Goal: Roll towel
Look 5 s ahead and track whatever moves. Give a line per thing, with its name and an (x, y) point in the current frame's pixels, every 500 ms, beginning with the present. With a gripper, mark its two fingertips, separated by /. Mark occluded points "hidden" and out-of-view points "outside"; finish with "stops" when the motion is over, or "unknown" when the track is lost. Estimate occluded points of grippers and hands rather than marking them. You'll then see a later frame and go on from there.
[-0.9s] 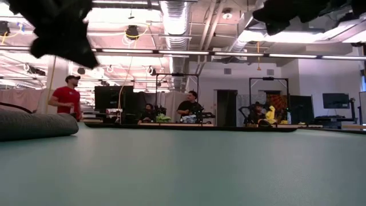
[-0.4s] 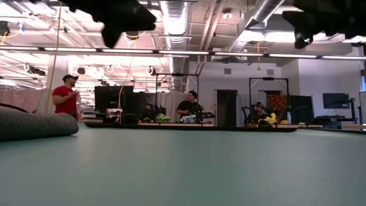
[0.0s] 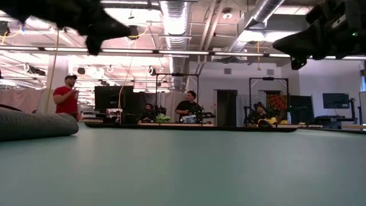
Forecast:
left gripper: (132, 30)/(131, 34) (105, 35)/(104, 38) (98, 34)/(97, 37) (97, 44)/(96, 47) (96, 54)/(96, 57) (96, 62)/(95, 65) stops
right gripper: (273, 43)/(273, 46) (267, 58)/(268, 61) (278, 49)/(279, 52) (279, 66)/(279, 69) (279, 84)/(280, 86) (284, 77)/(284, 80) stops

